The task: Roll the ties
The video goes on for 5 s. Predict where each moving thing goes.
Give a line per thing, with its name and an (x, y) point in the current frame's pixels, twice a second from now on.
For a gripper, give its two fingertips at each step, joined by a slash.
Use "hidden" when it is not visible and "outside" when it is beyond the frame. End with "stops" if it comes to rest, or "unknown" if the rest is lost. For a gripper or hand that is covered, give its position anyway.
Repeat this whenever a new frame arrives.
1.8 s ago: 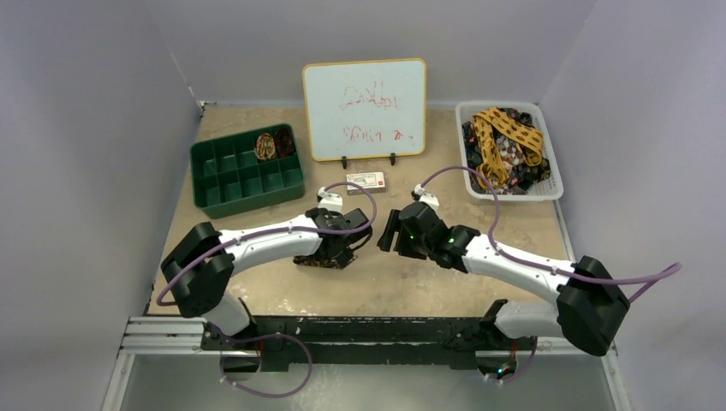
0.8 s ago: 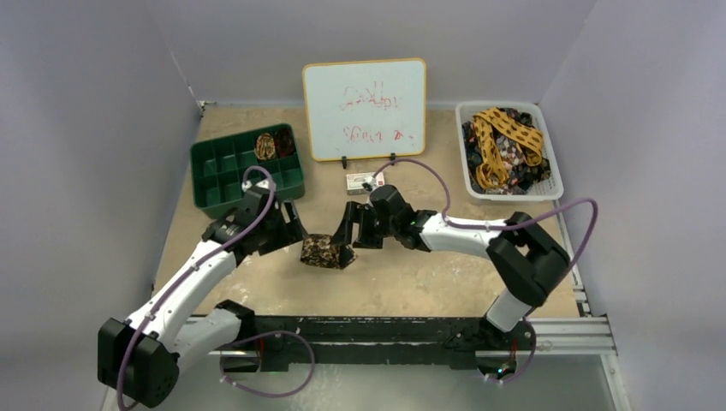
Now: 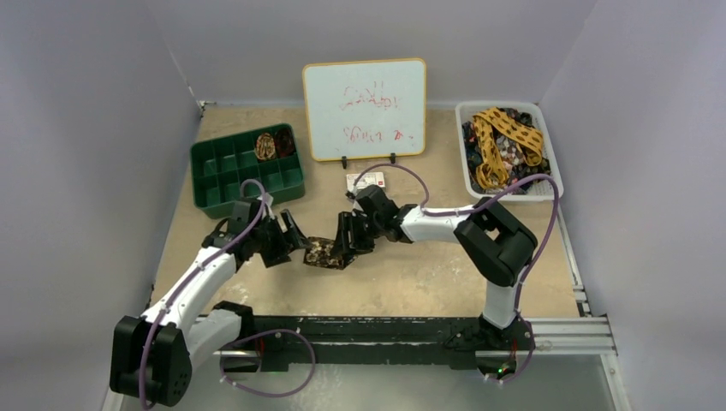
rolled brown floral tie: (327, 253) (327, 253) (330, 254) (331, 253) (332, 253) (332, 252) (332, 250) (329, 250) (324, 245) (308, 214) (295, 183)
robot's left gripper: (291, 256)/(311, 244) (302, 258)/(319, 246) (304, 255)/(321, 244) (303, 258)/(320, 247) (314, 260)/(327, 247) (323, 260)/(335, 246) (325, 257)/(335, 245) (329, 252)/(333, 247) (320, 249)/(326, 245) (309, 223)/(317, 220) (289, 171)/(296, 168)
robot's right gripper: (332, 254)/(344, 255) (332, 255)/(345, 257) (328, 248)/(344, 245) (339, 252)/(346, 251) (339, 253)/(345, 253) (338, 254)/(344, 255) (337, 254)/(342, 256) (334, 253)/(342, 257) (348, 255)/(364, 259) (360, 242)/(379, 244) (365, 244)/(385, 244)

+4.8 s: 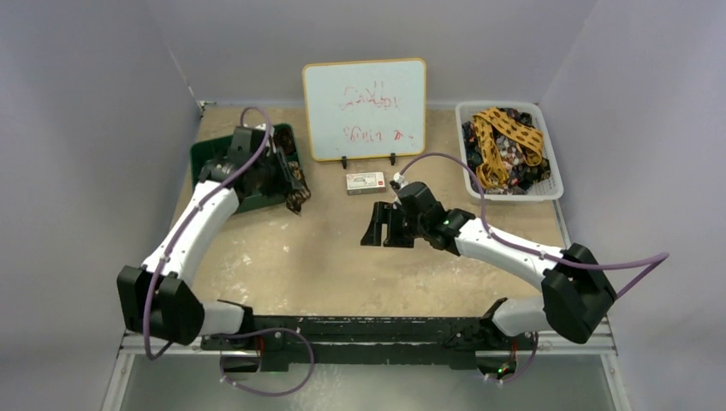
rolled brown floral tie: (296, 188) (293, 178) (290, 167) (289, 171) (289, 171) (290, 171) (290, 171) (290, 172) (290, 176) (288, 183) (286, 190)
robot's left gripper: (293, 190)/(300, 187) (290, 167)/(297, 164) (286, 167)/(293, 164) (285, 176)/(291, 173) (287, 175)/(294, 172) (288, 178)/(296, 175) (289, 181)/(296, 179) (290, 175)/(297, 173) (289, 179)/(296, 177) (288, 188)/(295, 186) (286, 196)/(293, 195)

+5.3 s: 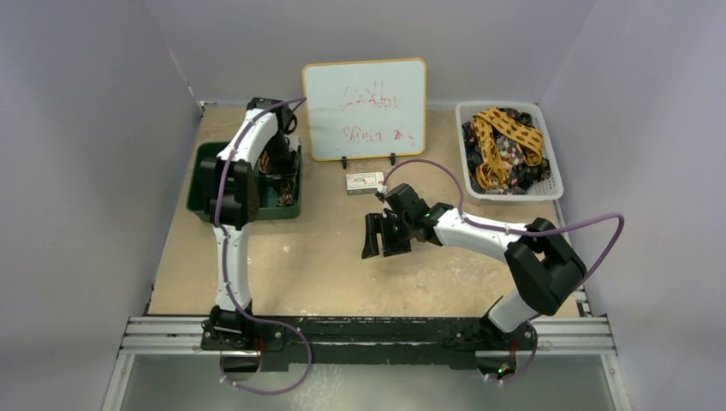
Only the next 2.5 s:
robot's left gripper: (287, 199)/(294, 199) (283, 198)/(297, 198) (277, 191)/(301, 191) (273, 166)/(301, 162) (258, 193)/(291, 185) (236, 203)/(272, 193)
robot's right gripper: (364, 255)/(383, 253) (364, 255)/(383, 253) (363, 254)/(382, 252) (370, 234)/(393, 230) (421, 190)/(457, 188) (442, 180)/(474, 183)

